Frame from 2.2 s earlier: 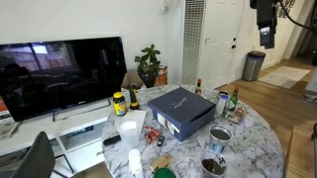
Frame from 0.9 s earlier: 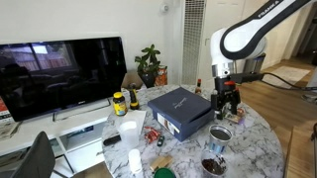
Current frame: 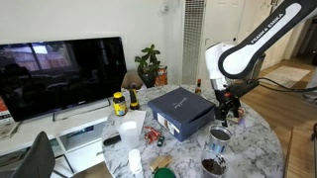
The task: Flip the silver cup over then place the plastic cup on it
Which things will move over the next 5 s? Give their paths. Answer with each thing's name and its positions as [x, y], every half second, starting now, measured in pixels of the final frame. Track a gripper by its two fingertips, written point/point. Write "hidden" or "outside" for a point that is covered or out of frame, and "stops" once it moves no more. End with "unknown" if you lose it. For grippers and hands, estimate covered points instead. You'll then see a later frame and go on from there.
silver metal cup: [219, 139] [219, 139] [219, 139] [221, 139] [224, 137] [226, 135] [232, 136] [235, 136] stops
gripper: [236, 118]/[226, 126] [233, 121]/[225, 131] [227, 128]/[220, 136] [225, 133]/[222, 136] [232, 128]/[231, 129] [236, 127]/[235, 128] [232, 127]/[229, 131] [227, 122]/[219, 134] [230, 115]/[218, 126] [254, 112]/[237, 120] [259, 124]/[239, 125]

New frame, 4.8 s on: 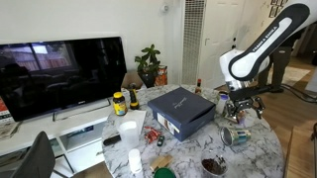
gripper: [259, 119]/[240, 123] [256, 126]/[235, 125] [249, 124]/[230, 122] [246, 130]/[228, 127] [249, 135]/[232, 131] [247, 137]/[231, 132] [248, 138]/[230, 133] [247, 137]/[229, 133] [246, 139]/[228, 135] [243, 140]/[229, 137] [243, 135]/[229, 131]

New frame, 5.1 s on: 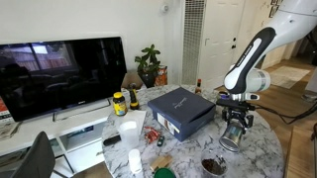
silver metal cup: [232, 136] [233, 131] [232, 126] [233, 127] [233, 129] [230, 133] stops
gripper: [244, 134]/[230, 129] [245, 127]/[232, 122] [243, 121]/[230, 116] [246, 119]/[233, 114] [244, 121]/[231, 116] [245, 123]/[228, 116] [251, 113]/[233, 109] [260, 106]/[238, 105] [259, 104]/[237, 104] [254, 102]/[232, 104] [253, 101]/[231, 104]

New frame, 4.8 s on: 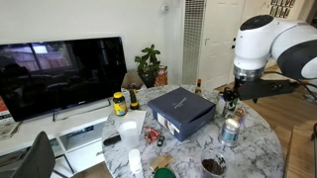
clear plastic cup with dark contents: [213, 167] [213, 167] [213, 167] [213, 167] [213, 167] [213, 167] [213, 167] [212, 166] [211, 164] [215, 153] [215, 125]
gripper: [253, 101]/[231, 105] [252, 100]/[231, 104] [243, 111]/[224, 117] [242, 133]/[228, 144] [241, 137]/[228, 150] [230, 141]/[220, 154] [224, 146]/[215, 160] [217, 153]/[214, 159] [215, 155]/[214, 156] [220, 143]/[220, 144] [223, 116]/[222, 116]

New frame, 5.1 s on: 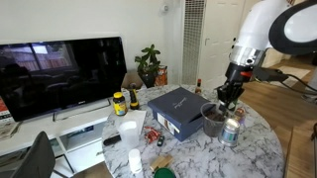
clear plastic cup with dark contents: [213, 120] [226, 97] [245, 98] [240, 104] [235, 110] [234, 112] [234, 112] stops
gripper: [223, 110]/[222, 111] [236, 88]/[235, 88] [256, 90]/[254, 89] [251, 98]/[250, 98] [243, 103]/[242, 103] [242, 103]/[242, 103] [242, 103]/[242, 103] [245, 104]/[243, 104] [248, 102]/[243, 104] [250, 93]/[244, 96] [260, 75]/[257, 78]

